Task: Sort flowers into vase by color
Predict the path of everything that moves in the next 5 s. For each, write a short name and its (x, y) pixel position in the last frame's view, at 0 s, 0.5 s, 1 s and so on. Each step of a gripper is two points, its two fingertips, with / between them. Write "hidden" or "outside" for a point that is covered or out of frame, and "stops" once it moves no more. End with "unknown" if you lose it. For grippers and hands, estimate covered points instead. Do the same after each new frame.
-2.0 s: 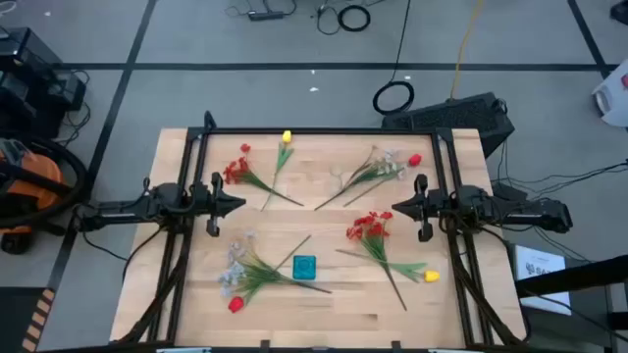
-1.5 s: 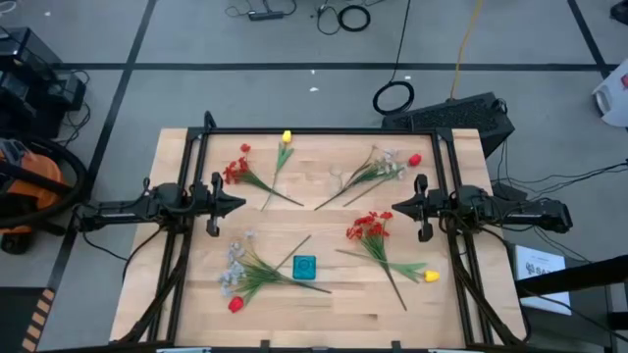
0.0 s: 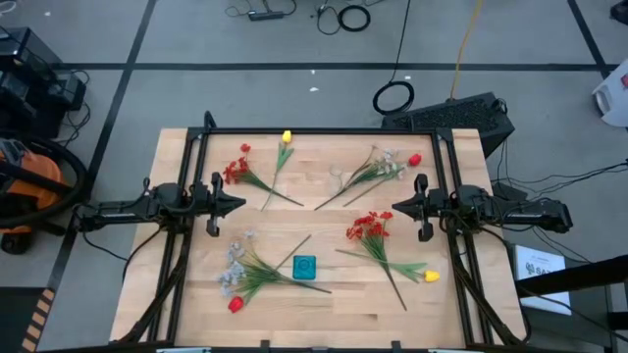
red flower bunch: (375, 243) (375, 243) (375, 243) (375, 243) (375, 243) (375, 243) (375, 243) (374, 244) (369, 233) (361, 216) (365, 180)
yellow tulip: (399, 268) (399, 268) (399, 268) (399, 268) (399, 268) (399, 268) (399, 268) (399, 268) (396, 269) (390, 271) (387, 271)
robot's right gripper: (392, 207)/(392, 207) (396, 186)/(396, 186) (385, 179)/(385, 179) (379, 210)/(379, 210) (390, 228)/(390, 228) (387, 236)/(393, 234) (375, 248)/(387, 242) (371, 254)/(383, 246) (372, 253)/(377, 249) (367, 234)/(367, 234) (363, 186)/(363, 186)

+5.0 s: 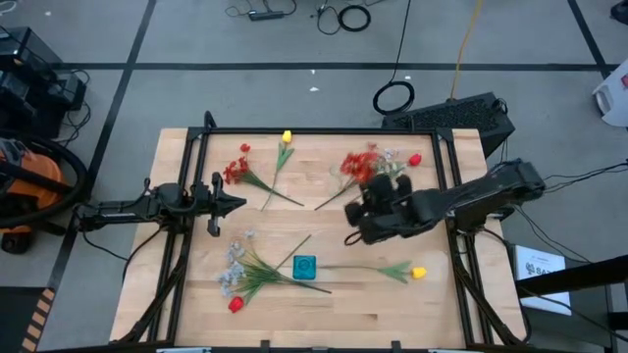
red flower bunch: (365, 180) (362, 161) (369, 150) (371, 129) (362, 126) (349, 135) (342, 142) (334, 147) stops
robot's right gripper: (363, 186)/(363, 186) (360, 168)/(360, 168) (362, 156)/(362, 156) (360, 131)/(360, 131) (353, 129)/(353, 129) (339, 142)/(339, 142) (333, 155)/(335, 150) (336, 157)/(340, 148) (362, 171)/(368, 165) (388, 193)/(392, 190) (384, 227)/(384, 227)

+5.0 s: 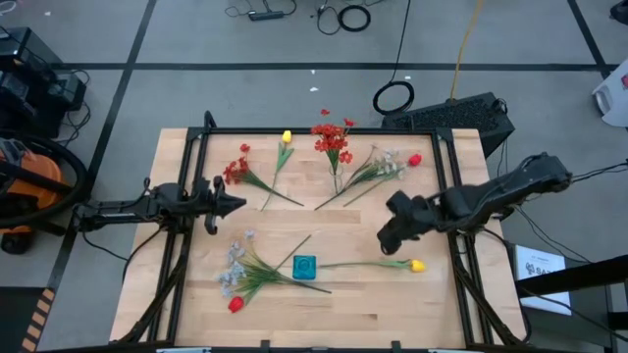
yellow tulip: (281, 162) (281, 162) (281, 162) (281, 162) (281, 162) (281, 162) (281, 162) (282, 164) (284, 165) (290, 176) (304, 201)
robot's left gripper: (246, 202)/(246, 202) (248, 178)/(248, 178) (271, 151)/(271, 151) (278, 146)/(281, 147) (278, 158)/(283, 158) (276, 157)/(282, 158) (275, 166)/(281, 167) (280, 166)/(281, 166) (282, 155)/(282, 155) (303, 195)/(303, 195) (311, 226)/(311, 226)
robot's right gripper: (384, 227)/(384, 227) (385, 227)/(385, 227) (392, 208)/(392, 208) stops

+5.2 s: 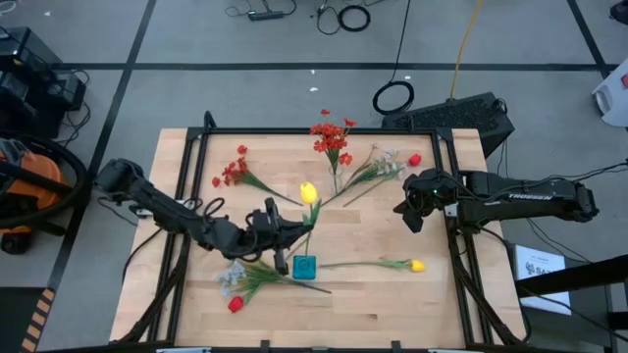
yellow tulip: (310, 211) (314, 216) (320, 225) (324, 227) (324, 232) (324, 234) (321, 230) (317, 237) (316, 235) (312, 233) (319, 239)
robot's left gripper: (312, 226)/(312, 226) (313, 230)/(313, 230) (318, 237)/(319, 239) (317, 235)/(321, 245) (312, 239)/(315, 252) (314, 241)/(317, 254) (316, 235)/(320, 247) (316, 251)/(316, 252) (315, 248)/(316, 252) (310, 241)/(312, 249) (289, 233)/(291, 241)

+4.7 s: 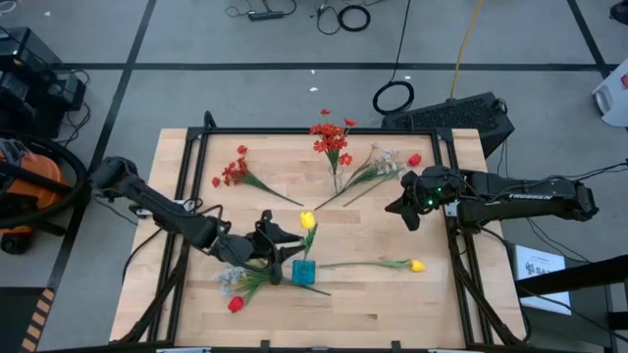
yellow tulip: (308, 233) (326, 243) stops
robot's left gripper: (304, 238)/(305, 247) (274, 218)/(277, 224) (248, 202)/(252, 207) (240, 203)/(244, 207) (241, 204)/(245, 207) (252, 206)/(256, 209) stops
robot's right gripper: (385, 209)/(385, 209) (385, 204)/(385, 204) (380, 210)/(380, 210) (386, 225)/(386, 225) (377, 229)/(377, 229) (387, 227)/(387, 227) (392, 234)/(392, 234) (397, 248)/(397, 248) (397, 265)/(397, 265) (385, 269)/(394, 271) (381, 260)/(391, 265)

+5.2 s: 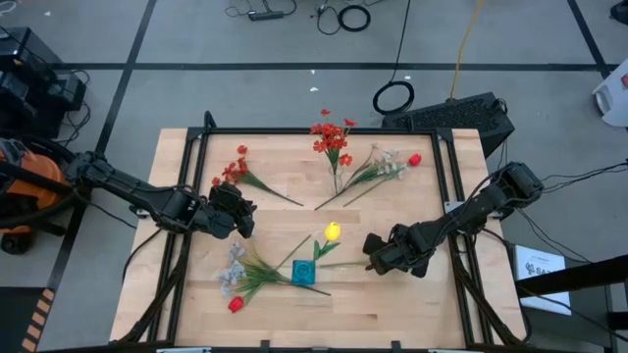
yellow tulip: (386, 265) (386, 265) (385, 264) (385, 263) (385, 263) (385, 260) (382, 256) (376, 251) (359, 245) (322, 241) (293, 236)
robot's left gripper: (253, 202)/(257, 206) (253, 202)/(257, 206) (254, 204)/(257, 208) (254, 204)/(257, 208) (254, 204)/(257, 208) (254, 206)/(257, 211) (255, 213)/(257, 219) (255, 213)/(257, 219) (255, 213)/(257, 219) (256, 215)/(258, 221) (256, 218)/(257, 224)
robot's right gripper: (381, 259)/(391, 263) (381, 263)/(389, 268) (376, 262)/(384, 267) (379, 254)/(387, 257) (386, 253)/(386, 253) (383, 254)/(383, 253) (379, 260)/(379, 260) (378, 253)/(378, 253) (361, 258)/(361, 258) (311, 249)/(311, 249) (292, 246)/(292, 246)

